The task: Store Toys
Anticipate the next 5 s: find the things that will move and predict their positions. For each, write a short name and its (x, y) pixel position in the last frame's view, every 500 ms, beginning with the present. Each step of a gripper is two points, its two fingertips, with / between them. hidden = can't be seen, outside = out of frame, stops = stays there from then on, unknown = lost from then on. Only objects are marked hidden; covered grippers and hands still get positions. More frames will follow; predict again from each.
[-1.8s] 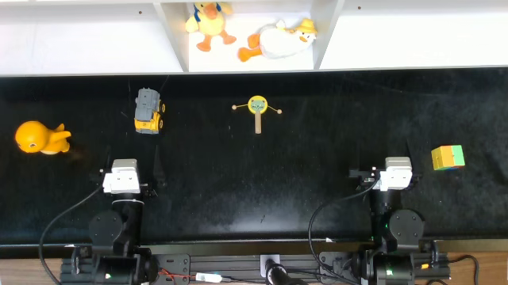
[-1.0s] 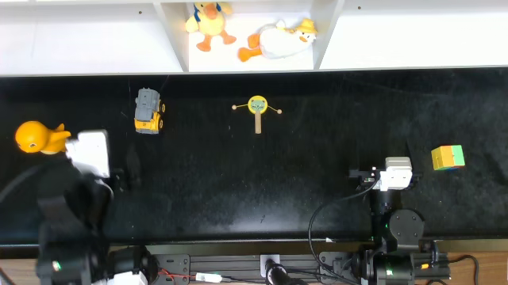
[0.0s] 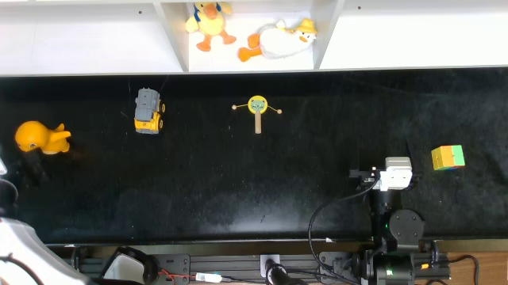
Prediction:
orange toy dinosaur: (42, 138) (41, 130) (39, 123) (37, 96) (38, 60) (44, 55) (47, 53) stops
robot's left gripper: outside/(37, 150) (14, 147)/(48, 139) (30, 143)/(34, 142) (19, 91)/(23, 90) (26, 62)/(30, 61) (35, 59)/(38, 58) (36, 55)/(40, 54) (43, 51)/(49, 49) (28, 57)/(65, 44) (31, 76)/(72, 61) (104, 123)/(142, 114)

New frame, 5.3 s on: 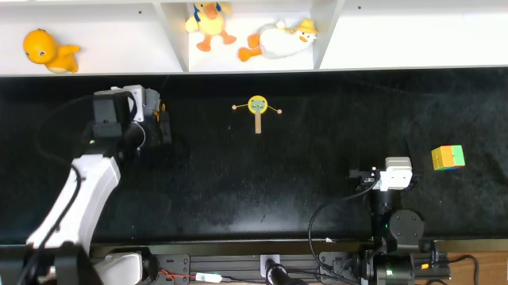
yellow and grey toy truck: (148, 112) (148, 112) (148, 112) (148, 112) (141, 110) (135, 89) (144, 51) stops
robot's left gripper: (132, 125)/(168, 119) (131, 114)/(165, 112) (133, 114)/(161, 112) (137, 114)/(157, 113) (130, 113)/(151, 112) (123, 100)/(144, 99) (131, 53)/(151, 52) (126, 52)/(165, 49) (113, 124)/(155, 121) (114, 144)/(158, 145) (116, 146)/(160, 147)

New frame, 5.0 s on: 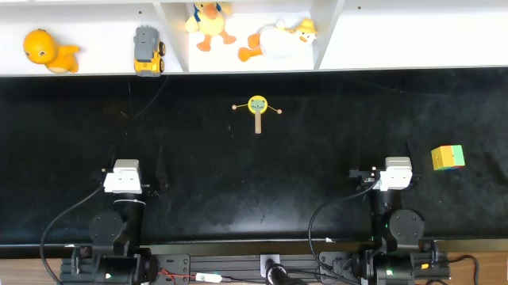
yellow rattle drum with wooden handle: (258, 111) (258, 111) (258, 111) hidden hidden hidden hidden (349, 98) (360, 59) hidden hidden
robot's right gripper: (359, 142)/(405, 141) (359, 142)/(404, 141) (320, 151)/(360, 151) (246, 123)/(283, 122) (238, 124)/(274, 124) (260, 130)/(267, 130) (285, 144)/(288, 145) (362, 132)/(365, 132) (354, 74)/(357, 74) (350, 53)/(357, 51) (348, 69)/(365, 66)

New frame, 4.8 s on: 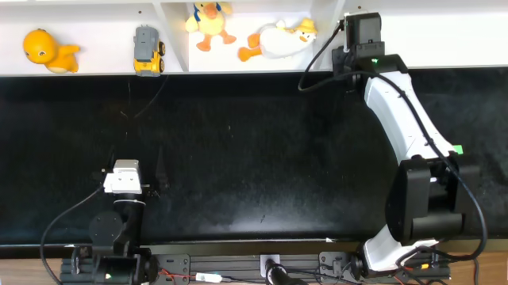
multicoloured puzzle cube: (448, 158) (448, 158) (448, 158) (448, 158) (448, 157) (448, 156) (448, 155) (460, 101) (452, 59) (447, 50) (447, 50)
robot's right gripper: (349, 59)/(361, 56) (347, 133)/(389, 130) (351, 137)/(395, 135) (403, 157)/(448, 160) (440, 169)/(483, 170) (428, 156)/(464, 156) (437, 157)/(457, 158) (449, 105)/(472, 108) (443, 54)/(465, 56) (441, 49)/(462, 51) (430, 51)/(470, 56)

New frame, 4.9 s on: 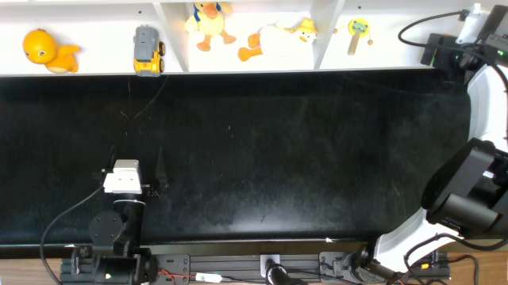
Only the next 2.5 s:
robot's right gripper: (429, 49)/(470, 54) (418, 104)/(461, 112) (361, 120)/(404, 123) (347, 148)/(390, 146) (353, 143)/(398, 140) (352, 143)/(398, 140)

